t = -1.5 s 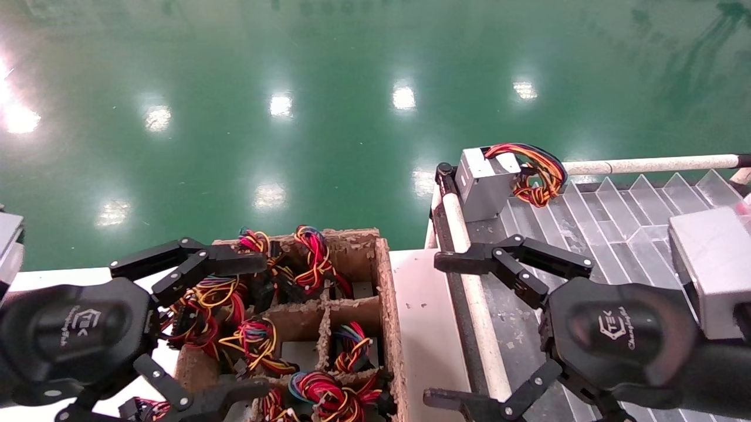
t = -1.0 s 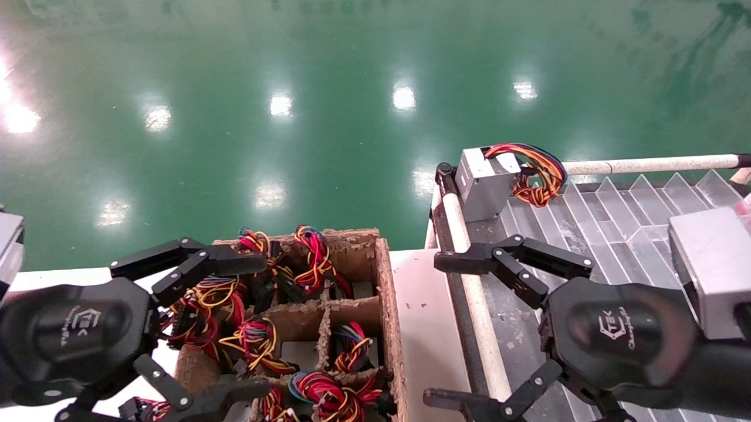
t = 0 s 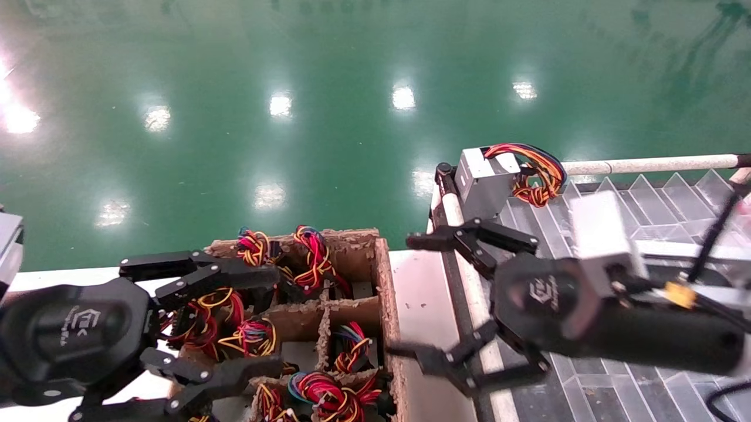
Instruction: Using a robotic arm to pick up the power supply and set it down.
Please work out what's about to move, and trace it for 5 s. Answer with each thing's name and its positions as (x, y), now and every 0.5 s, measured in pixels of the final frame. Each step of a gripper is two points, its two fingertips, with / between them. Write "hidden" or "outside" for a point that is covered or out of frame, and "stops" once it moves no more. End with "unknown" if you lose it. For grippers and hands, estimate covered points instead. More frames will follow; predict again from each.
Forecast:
grey power supply with coloured cables: (345, 298) (345, 298) (345, 298) (345, 298) (345, 298) (345, 298) (345, 292) (347, 261) (368, 189) (411, 103) (527, 82)
robot's left gripper: (278, 367)/(276, 276) (288, 336)/(286, 298) (290, 321)/(289, 312) stops
robot's right gripper: (408, 347)/(419, 266) (364, 289)/(381, 229) (324, 269)/(344, 220) (313, 278)/(332, 236) (317, 280)/(328, 253) (321, 271)/(325, 261) (319, 249)/(322, 243) (321, 183)/(323, 176) (337, 74)/(339, 66) outside outside

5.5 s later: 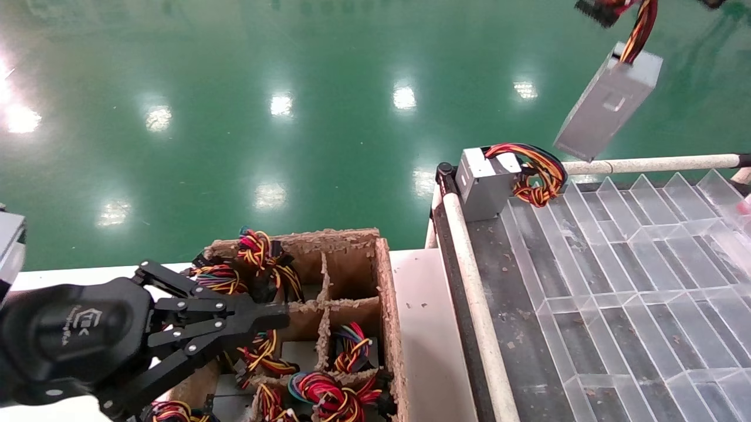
grey power supply with coloured cables: (609, 95) (568, 132) (566, 154) (564, 175) (559, 184) (548, 175) (539, 163) (539, 182) stops
robot's right gripper: outside (613, 22)/(618, 16) (591, 60)/(595, 54) (576, 89)/(579, 84) (607, 90)/(611, 84) (559, 82)/(563, 77) (536, 79)/(540, 74) (518, 104)/(522, 100) (505, 115)/(509, 109) (488, 116)/(499, 96) (478, 140)/(499, 100)

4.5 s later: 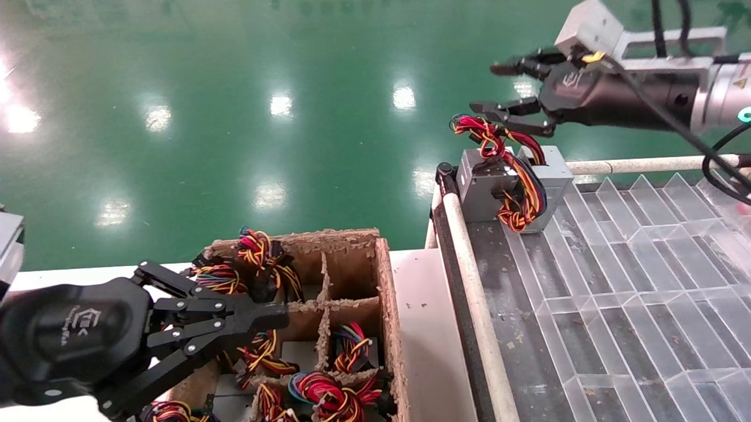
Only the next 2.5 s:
robot's left gripper: (290, 319)/(289, 313) (290, 319)/(289, 313) (290, 321)/(289, 311) (288, 339)/(286, 296) (278, 367)/(276, 276) (269, 383)/(267, 266)
robot's right gripper: (488, 116)/(499, 96) (478, 140)/(499, 100) (471, 181)/(494, 130) (461, 250)/(479, 185) (455, 374)/(459, 275) outside/(455, 309)

